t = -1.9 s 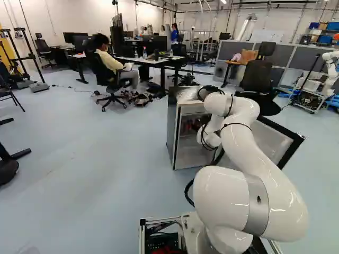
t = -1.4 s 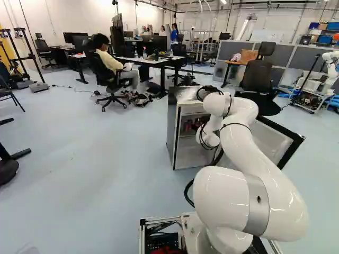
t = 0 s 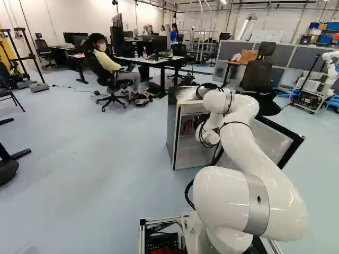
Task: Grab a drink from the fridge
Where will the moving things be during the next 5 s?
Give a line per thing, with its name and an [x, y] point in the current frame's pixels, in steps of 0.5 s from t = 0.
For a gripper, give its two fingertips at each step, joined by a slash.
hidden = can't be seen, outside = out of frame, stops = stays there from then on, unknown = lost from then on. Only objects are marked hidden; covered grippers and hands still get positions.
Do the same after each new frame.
red soda can: [198, 123] [199, 125] [200, 126] [201, 128] [202, 128] [203, 128] [203, 127] [203, 126] [203, 125] [203, 121] [203, 117]
robot's right gripper: [194, 122]/[199, 122] [195, 124]/[200, 124] [196, 127]/[201, 127] [198, 127]/[203, 127] [199, 128]/[204, 128] [199, 128]/[206, 128] [199, 128]/[206, 128] [199, 128]/[206, 128] [199, 124]/[206, 124] [200, 120]/[207, 120] [200, 115]/[207, 115]

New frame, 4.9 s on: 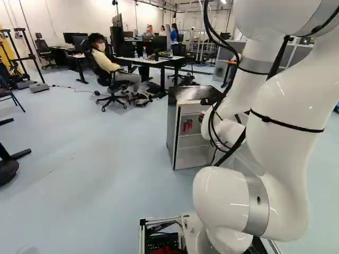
red soda can: [203, 118] [203, 113] [202, 108] [201, 103] [200, 99] [199, 96] [199, 94] hidden hidden hidden hidden
robot's right gripper: [200, 116]/[207, 116] [199, 112]/[206, 111] [198, 106]/[205, 106] [197, 101]/[204, 100] [196, 96]/[203, 95] [195, 92]/[202, 91] [194, 92]/[201, 91] [195, 92]/[201, 92] [195, 92]/[201, 91] [190, 92]/[208, 91] [193, 94]/[211, 94]

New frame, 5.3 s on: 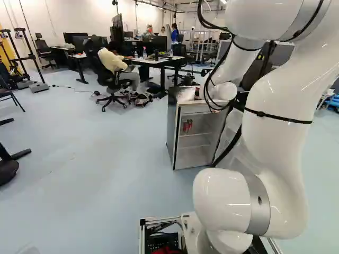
robot's right gripper: [198, 93]/[217, 93] [208, 93]/[229, 95] [217, 93]/[239, 97] [226, 94]/[247, 99] [233, 95]/[255, 103] [239, 97]/[261, 106] [243, 101]/[264, 112] [250, 101]/[271, 112] [255, 103]/[277, 114] [257, 107]/[278, 119] [258, 113]/[278, 125]

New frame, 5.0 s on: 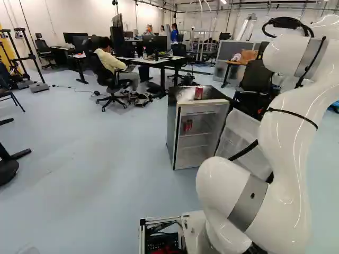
black mini fridge door: [256, 147] [256, 147] [250, 149] [232, 152] [211, 149] [204, 142] [203, 139] stops
robot's right gripper: [258, 113]/[278, 125] [258, 116]/[278, 128] [254, 120]/[275, 133] [246, 123]/[267, 137] [239, 125]/[260, 139] [234, 128]/[257, 141] [234, 133]/[259, 143] [234, 136]/[260, 141] [228, 135]/[252, 135] [217, 129]/[239, 128] [207, 122]/[227, 120]

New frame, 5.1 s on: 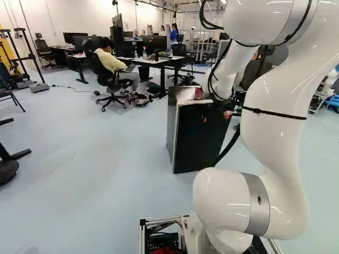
robot's right gripper: [205, 121]/[224, 118] [199, 116]/[218, 113] [198, 114]/[216, 111] [198, 114]/[216, 110] [197, 112]/[215, 109] [197, 114]/[215, 110] [196, 115]/[215, 112] [190, 109]/[209, 105] [185, 97]/[204, 93] [188, 91]/[206, 89] [191, 91]/[208, 91]

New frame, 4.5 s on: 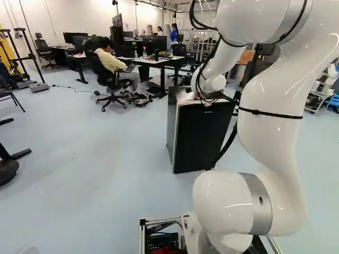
robot's right gripper: [188, 91]/[206, 89] [191, 91]/[208, 91] [191, 91]/[208, 91] [193, 91]/[205, 91] [196, 89]/[203, 89] [196, 86]/[203, 86] [195, 86]/[202, 86] [193, 87]/[200, 88] [190, 90]/[197, 90] stops

